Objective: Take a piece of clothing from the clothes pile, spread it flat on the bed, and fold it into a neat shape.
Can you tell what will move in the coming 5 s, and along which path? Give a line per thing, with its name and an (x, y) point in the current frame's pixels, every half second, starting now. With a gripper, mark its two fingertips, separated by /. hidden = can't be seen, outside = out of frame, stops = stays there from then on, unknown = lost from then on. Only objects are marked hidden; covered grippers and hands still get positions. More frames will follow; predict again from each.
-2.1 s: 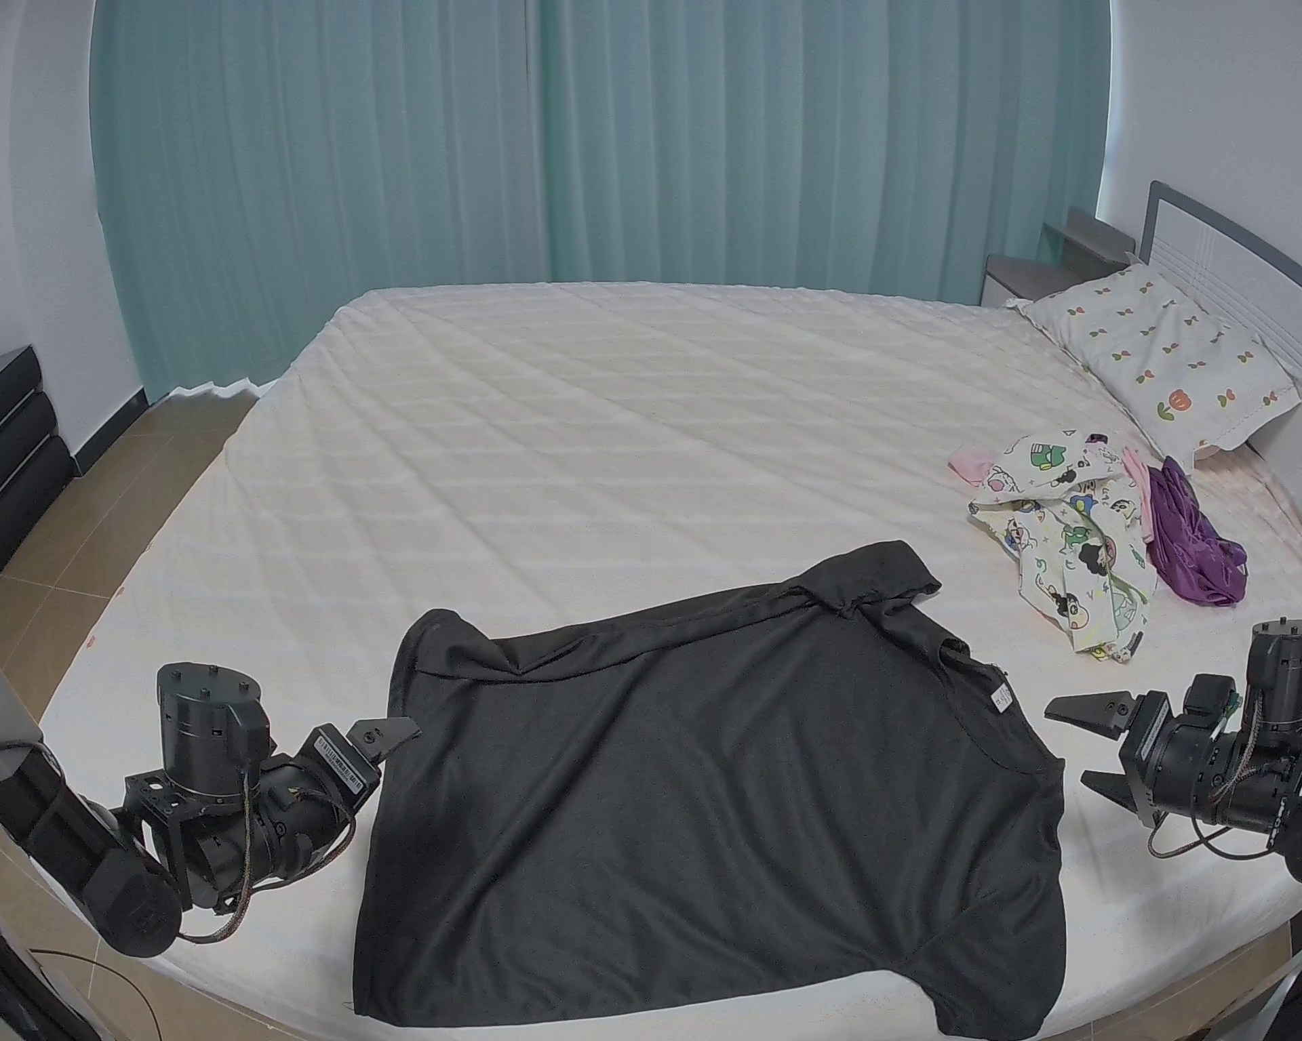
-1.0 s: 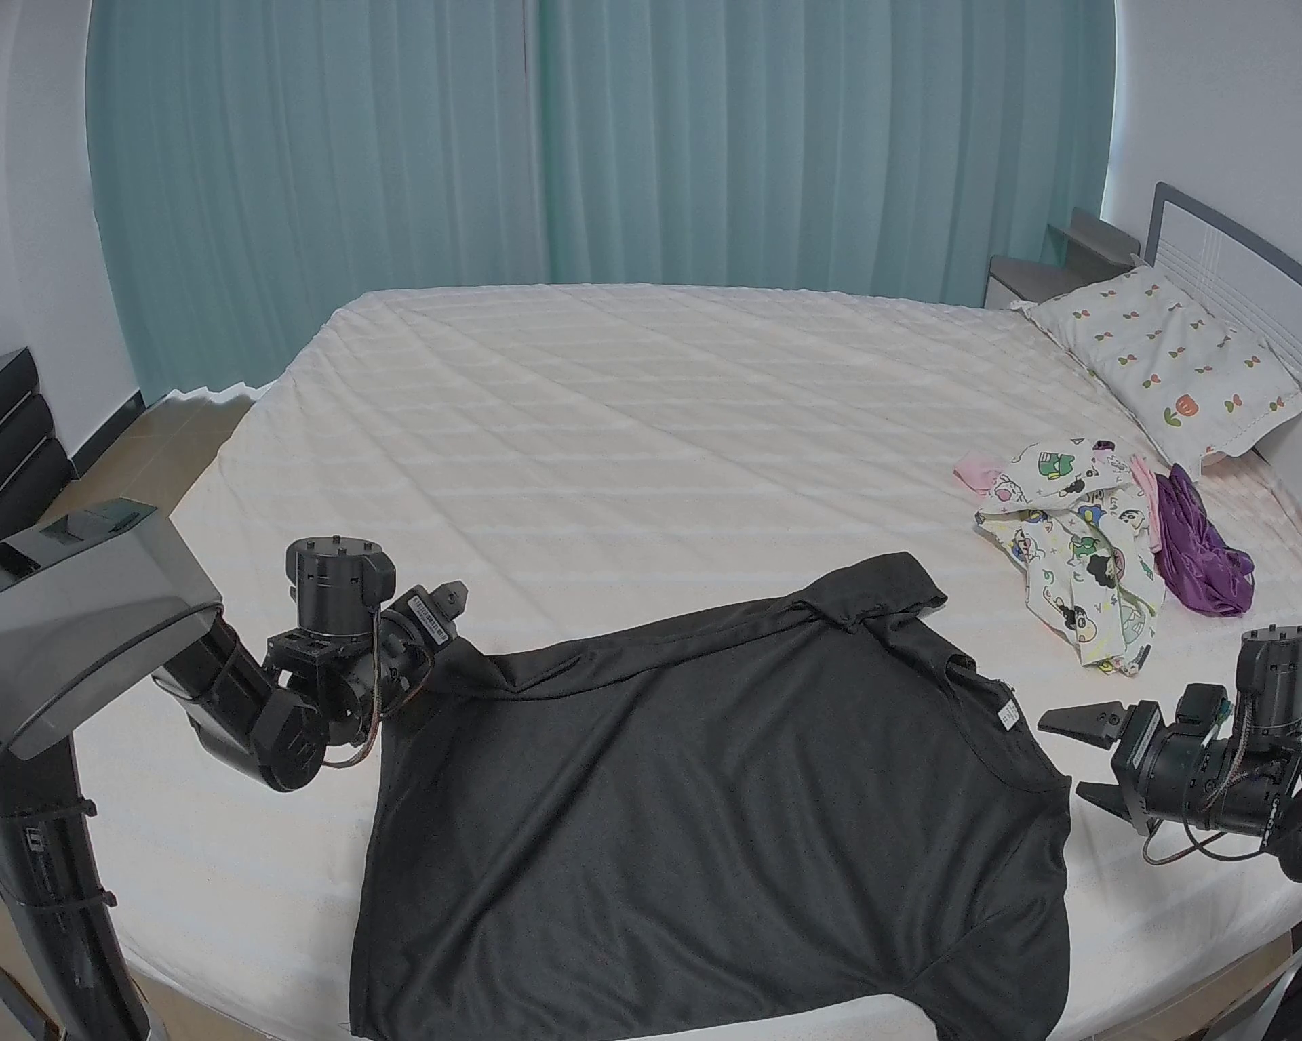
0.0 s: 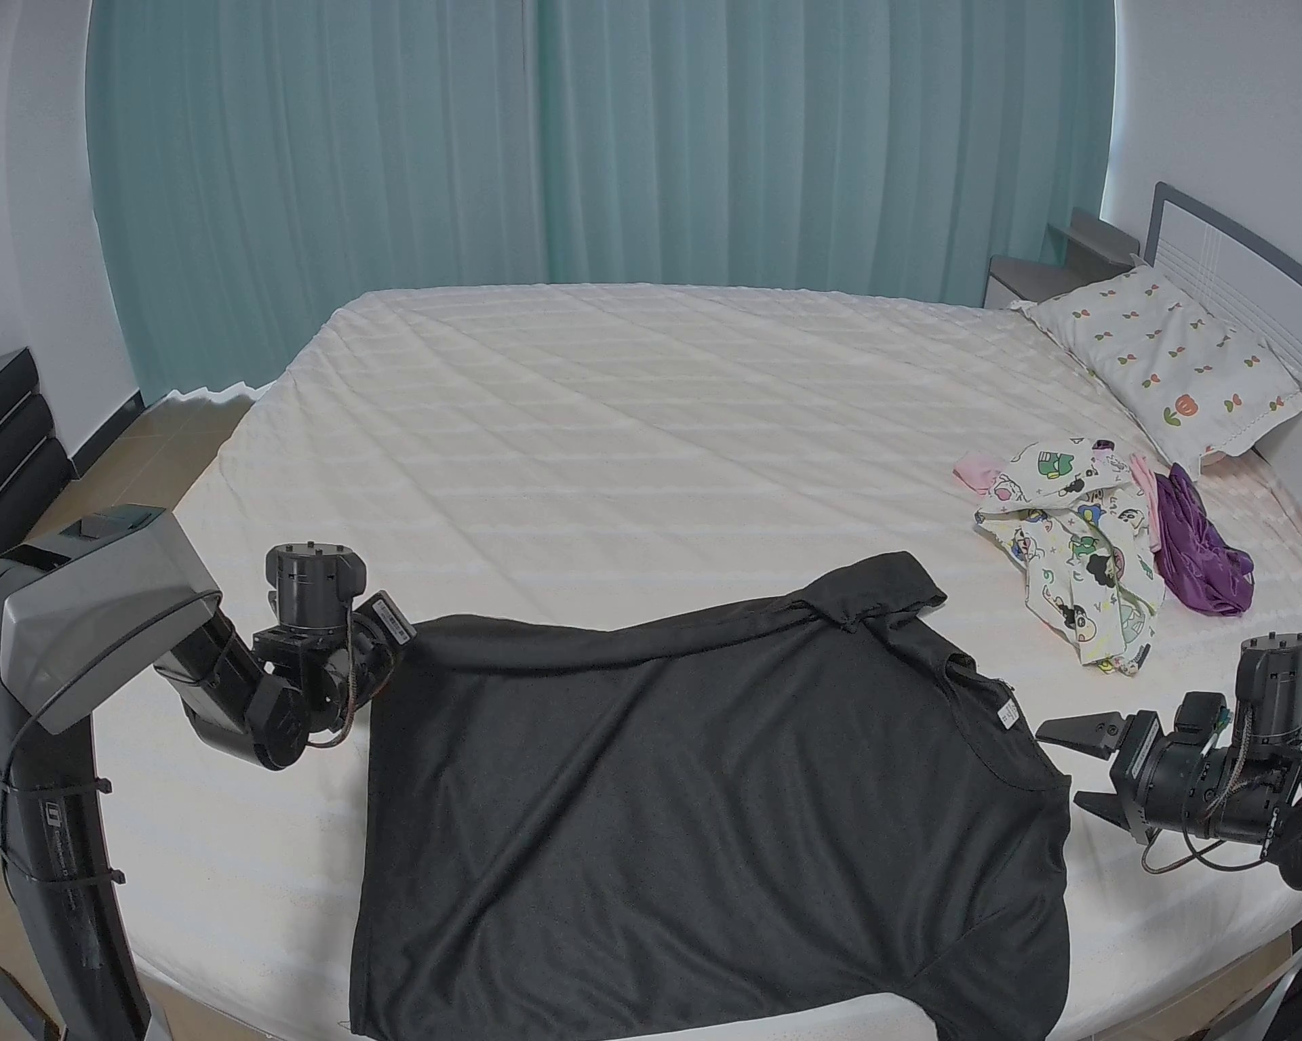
robot's left gripper: (381, 628)/(385, 625) (347, 613)/(351, 610) (322, 630)/(365, 591) (299, 670)/(349, 600) (323, 739)/(356, 651) (335, 761)/(362, 671) (339, 779)/(367, 691) (340, 783)/(368, 696) (342, 789)/(372, 702) stops
robot's right gripper: (1045, 726)/(1080, 790) (1044, 728)/(1079, 792) (1045, 724)/(1080, 789) (1031, 671)/(1067, 740) (923, 550)/(970, 624) (806, 550)/(858, 619) (795, 541)/(846, 608) (799, 417)/(841, 484) (813, 455)/(864, 510) (875, 488)/(927, 539) (877, 519)/(929, 568)

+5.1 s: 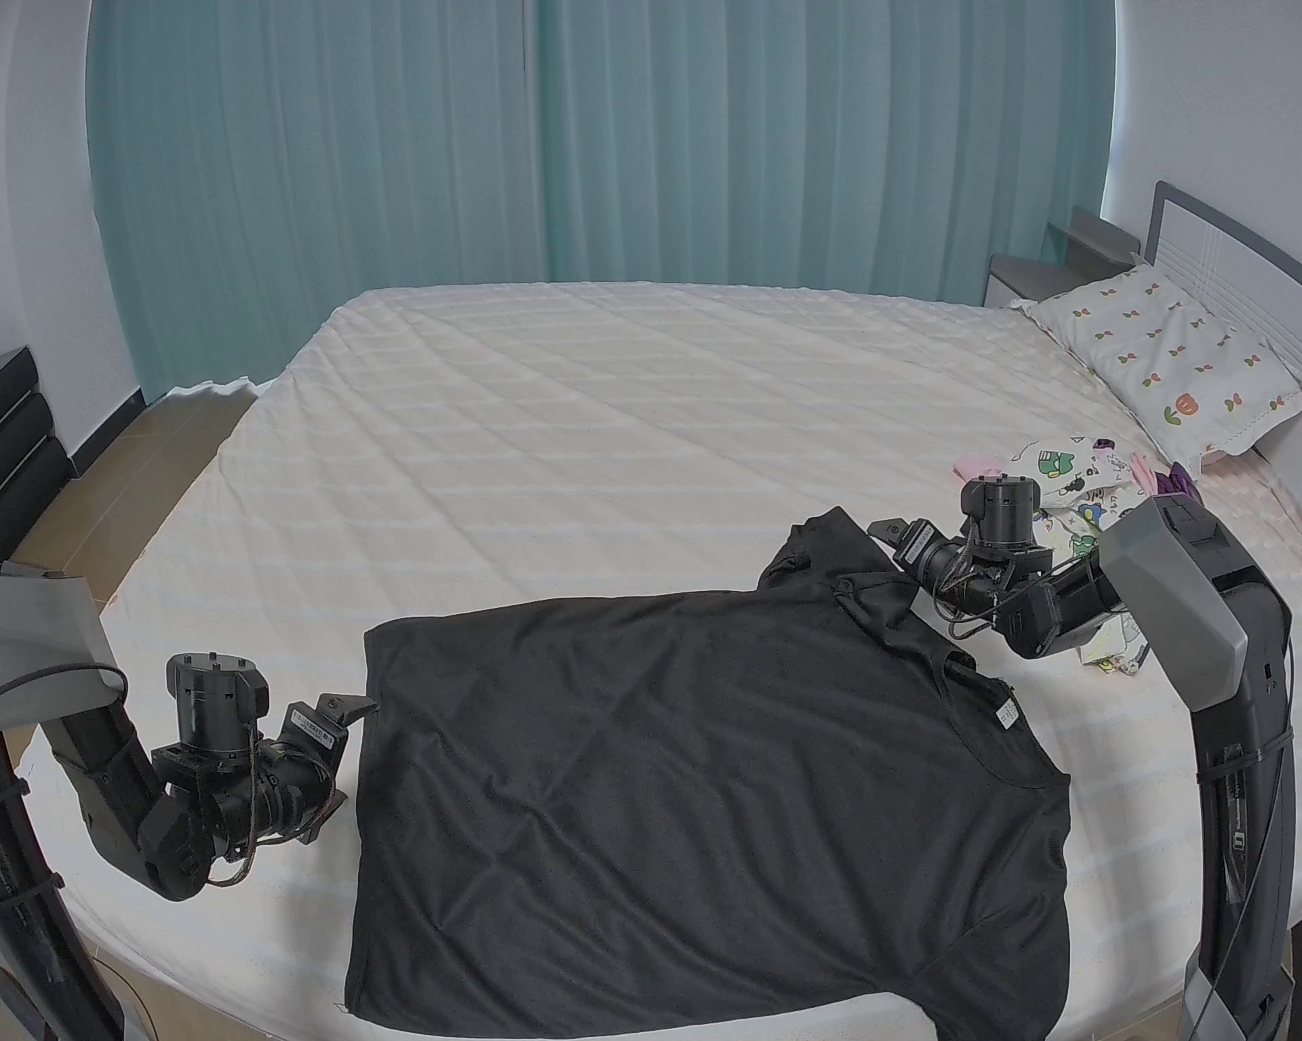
black t-shirt: (716, 801) (718, 799) (720, 796) (720, 795) (720, 795) (720, 795) (720, 786) (720, 743) (719, 711) (718, 701) (714, 661)
robot's left gripper: (344, 792)/(374, 706) (344, 793)/(374, 707) (344, 793)/(375, 708) (345, 793)/(375, 708) (345, 795)/(376, 710) (345, 795)/(375, 709) (346, 782)/(374, 697) (357, 794)/(388, 710) (374, 819)/(418, 744) (372, 829)/(423, 757) (369, 832)/(428, 767)
robot's right gripper: (877, 523)/(929, 573) (906, 543)/(909, 545) (910, 511)/(913, 513) (911, 503)/(914, 506) (912, 498)/(915, 500) (891, 488)/(939, 520) (902, 508)/(959, 549) (948, 570)/(1000, 623) (1008, 606)/(1050, 669) (1016, 632)/(1053, 699) (1022, 655)/(1057, 722)

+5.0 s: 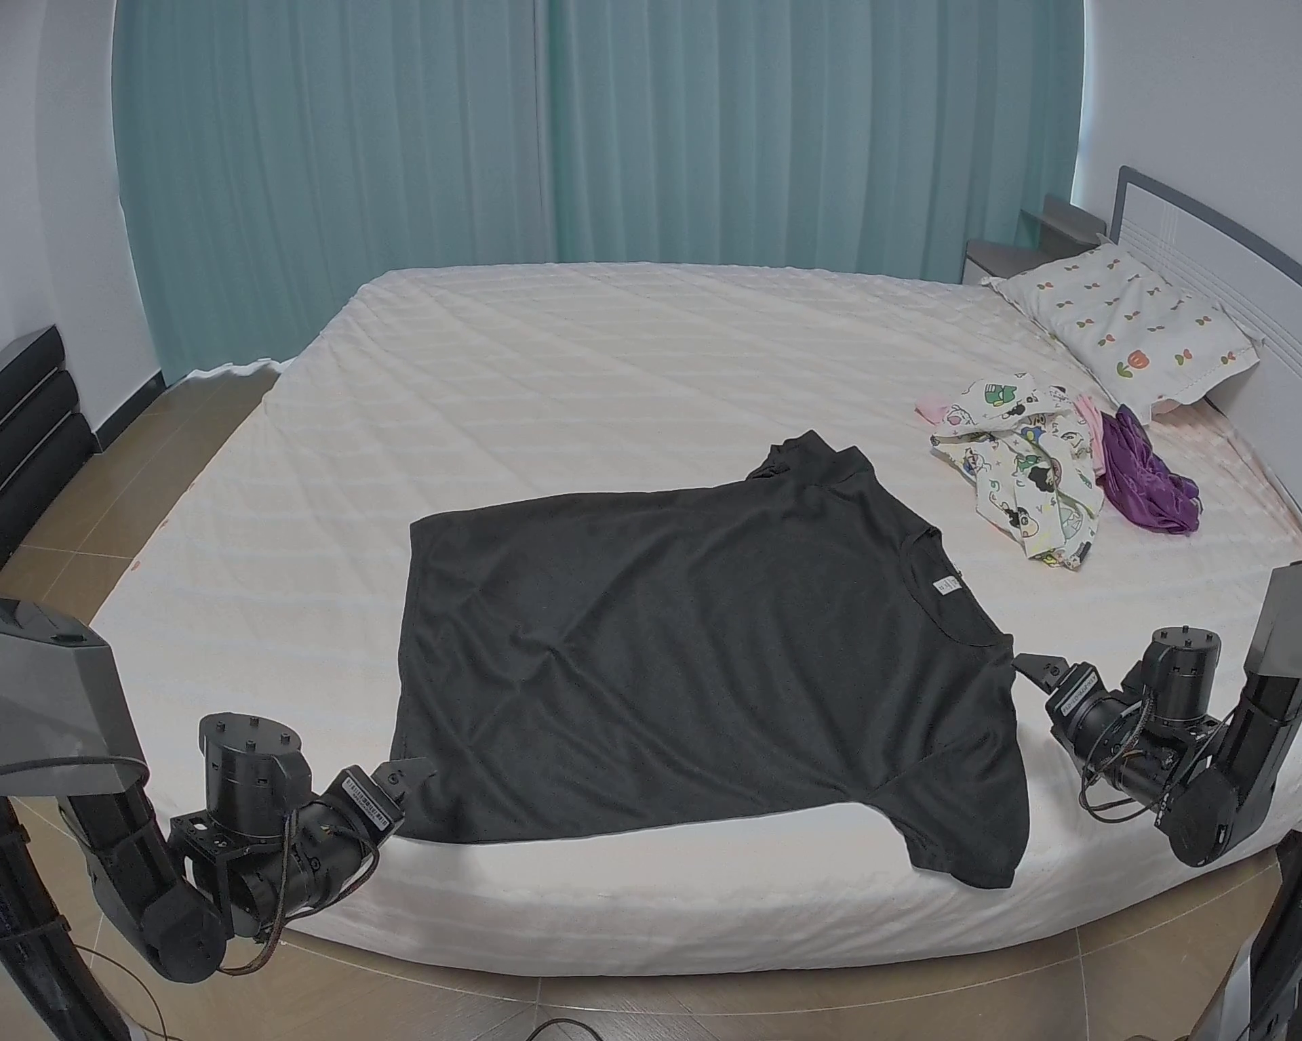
robot's left gripper: (369, 832)/(428, 767) (387, 831)/(443, 763) (403, 821)/(449, 765) (392, 806)/(396, 803) (377, 793)/(381, 788) stops
robot's right gripper: (1022, 655)/(1057, 722) (1015, 663)/(1052, 729) (1009, 674)/(1047, 738) (1000, 732)/(1050, 778) (989, 753)/(1034, 801) (1000, 759)/(1006, 767) (1012, 712)/(1014, 715) (992, 662)/(1011, 687) (986, 701)/(1026, 736) (972, 709)/(1012, 739) (1003, 763)/(1005, 764)

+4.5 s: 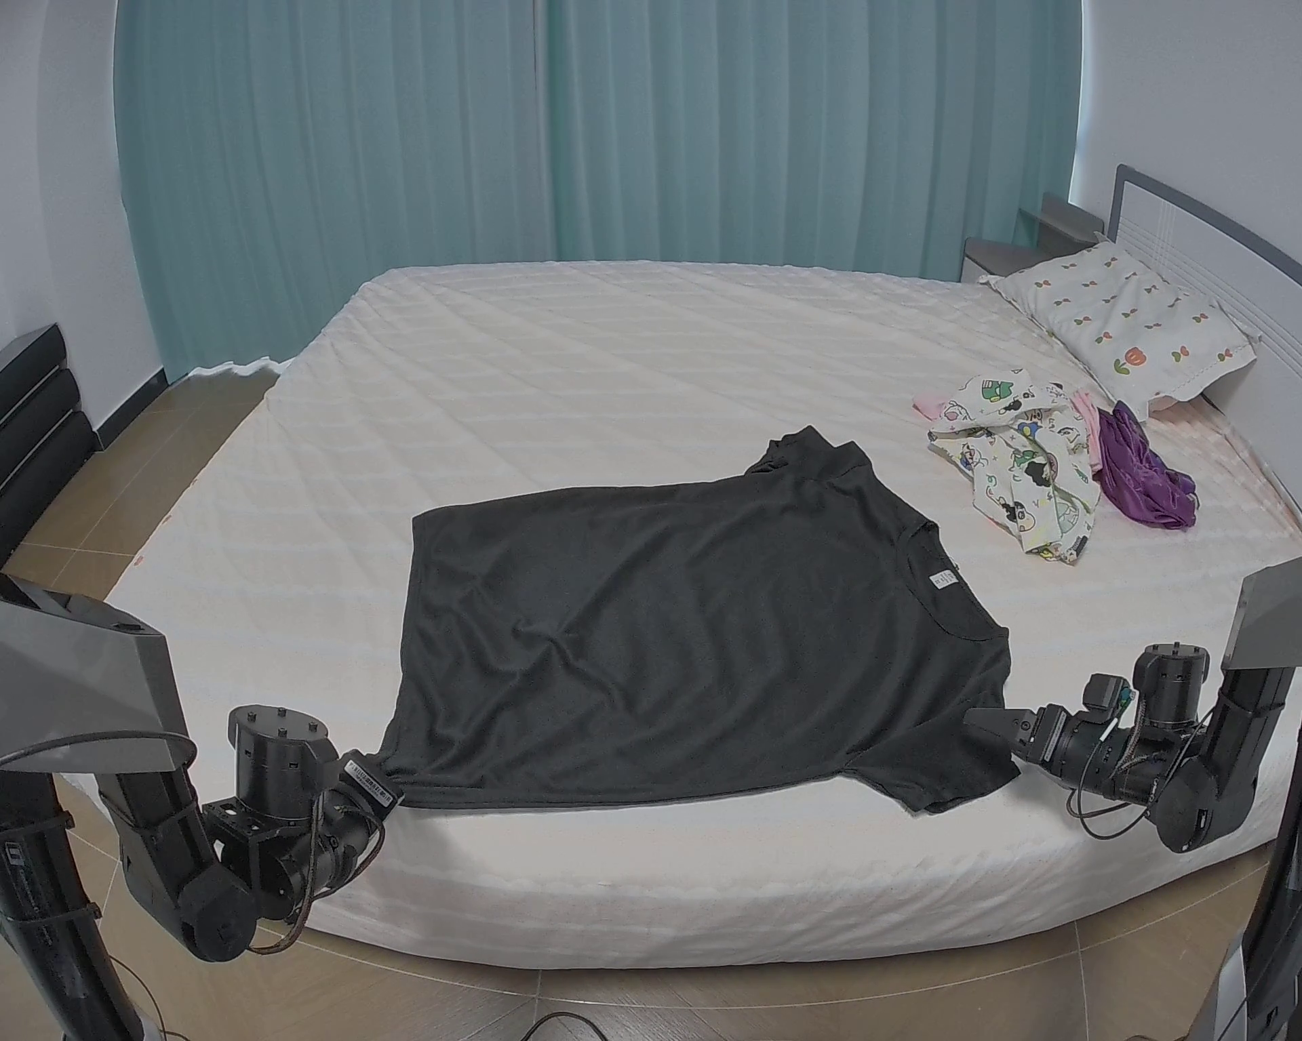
black t-shirt: (704, 644) (707, 647) (710, 652) (712, 659) (712, 667) (709, 684) (706, 669) (703, 653) (698, 639) (694, 628) (690, 622)
robot's left gripper: (385, 790)/(388, 785) (386, 790)/(389, 786) (383, 794)/(386, 790) (379, 797)/(382, 793) (373, 811)/(378, 808) (354, 843)/(359, 841) (341, 789)/(346, 787) (348, 761)/(353, 758) (349, 763)/(354, 760) (356, 685)/(360, 681) (374, 656)/(379, 652)
robot's right gripper: (972, 709)/(1012, 739) (1003, 763)/(1005, 764) (1025, 819)/(1028, 821) (1028, 870)/(1031, 871) (1031, 877)/(1034, 878) (1035, 895)/(1038, 895) (1050, 830)/(1053, 831) (1063, 709)/(1066, 710) (1066, 662)/(1068, 664) (1050, 625)/(1052, 627) (1021, 577)/(1023, 579)

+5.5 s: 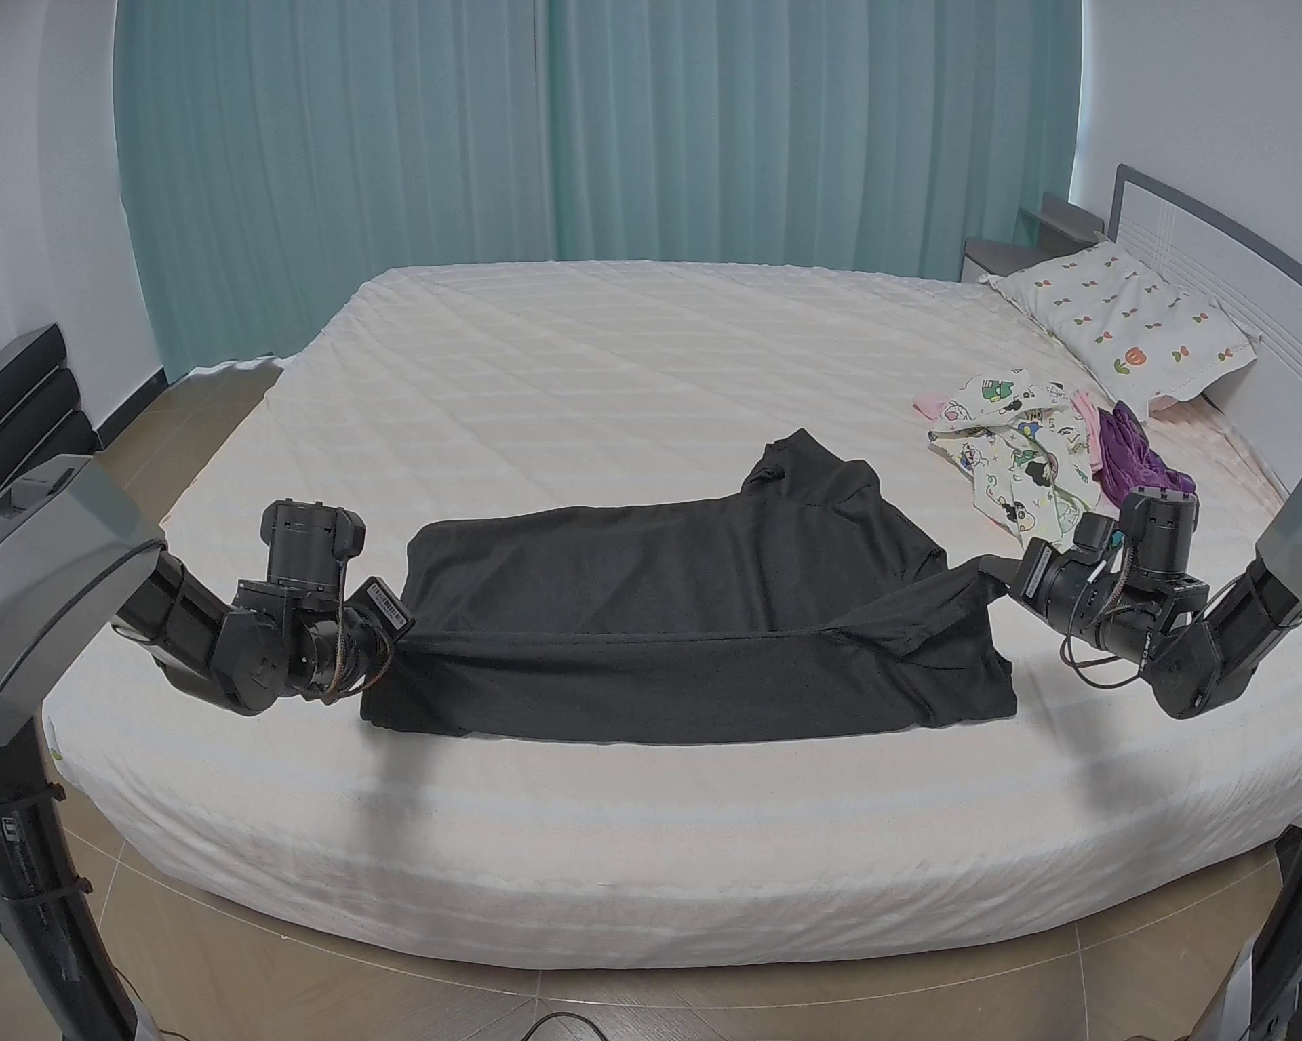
black t-shirt: (688, 616) (688, 614) (687, 612) (686, 614) (686, 620) (687, 652) (689, 683) (690, 695) stops
robot's left gripper: (385, 638)/(389, 634) (397, 634)/(400, 630) (361, 656)/(414, 584) (334, 696)/(388, 621) (353, 735)/(410, 657) (356, 739)/(408, 658) (356, 720)/(412, 642) (363, 698)/(439, 654) (386, 703)/(435, 676) (378, 696)/(383, 694) (367, 697)/(372, 694)
robot's right gripper: (988, 557)/(991, 559) (980, 553)/(982, 556) (979, 584)/(981, 587) (982, 641)/(992, 656) (988, 638)/(1031, 702) (988, 637)/(1029, 698) (987, 646)/(1029, 706) (986, 653)/(1029, 713) (986, 654)/(1028, 714) (982, 660)/(1027, 714) (960, 659)/(1008, 695)

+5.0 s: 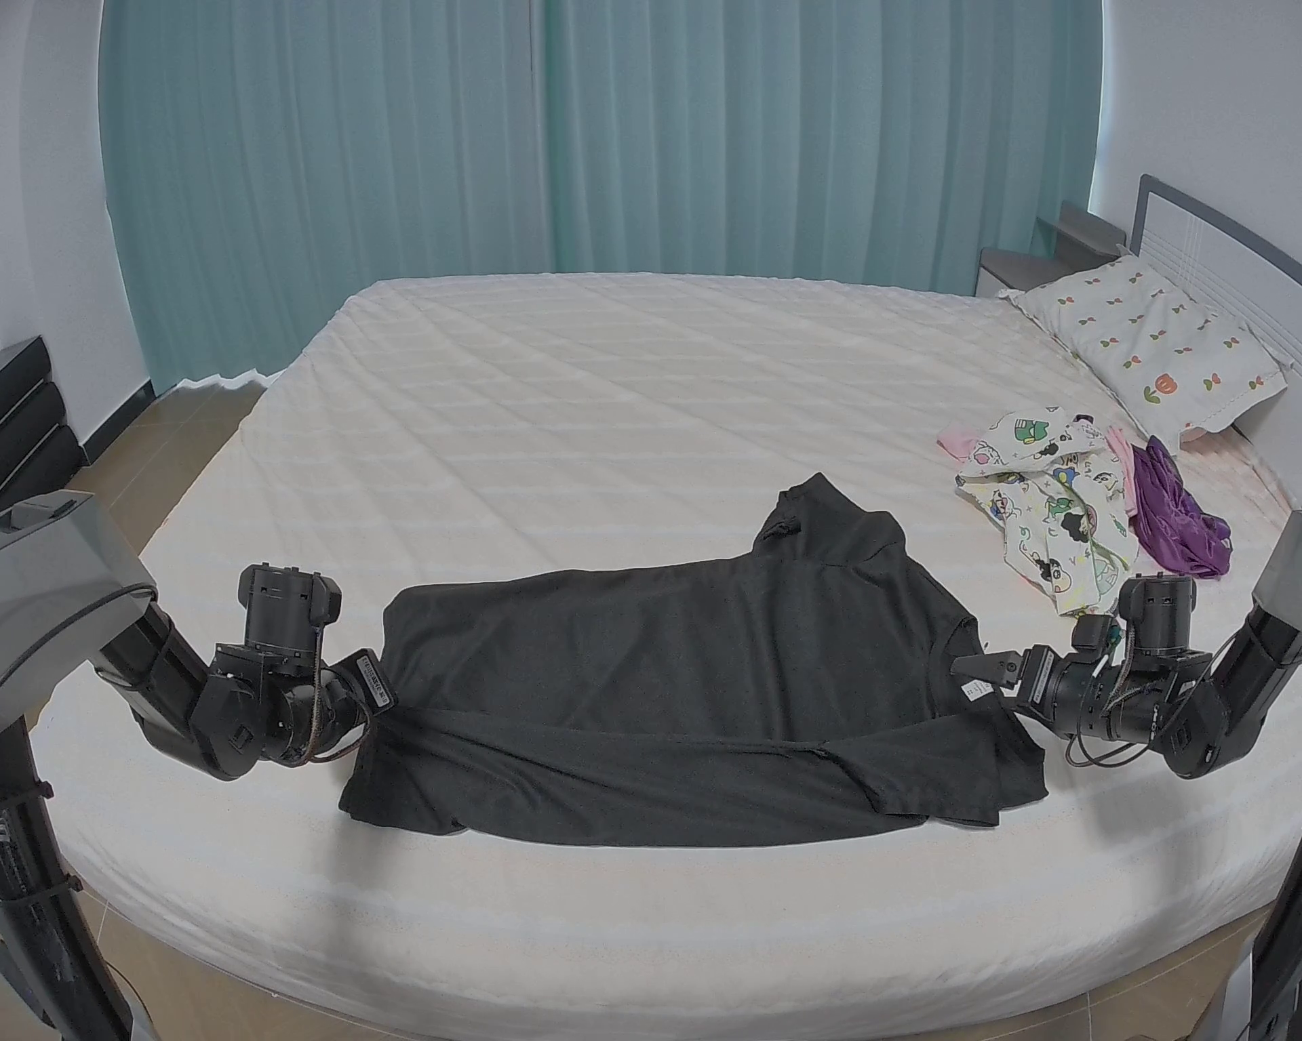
robot's left gripper: (367, 697)/(372, 694) (366, 697)/(371, 694) (365, 696)/(370, 693) (348, 697)/(353, 694) (308, 740)/(313, 736) (304, 772)/(309, 770) (301, 791)/(307, 788) (323, 762)/(329, 759) (354, 732)/(359, 729) (360, 731)/(365, 729) (365, 729)/(370, 726)
robot's right gripper: (960, 659)/(1008, 695) (942, 681)/(990, 710) (976, 705)/(979, 706) (1002, 690)/(1004, 692) (1055, 688)/(1057, 690) (1083, 703)/(1084, 705) (1089, 722)/(1091, 724) (1066, 695)/(1067, 697) (1035, 686)/(1037, 688) (1018, 670)/(1021, 672) (987, 667)/(990, 669)

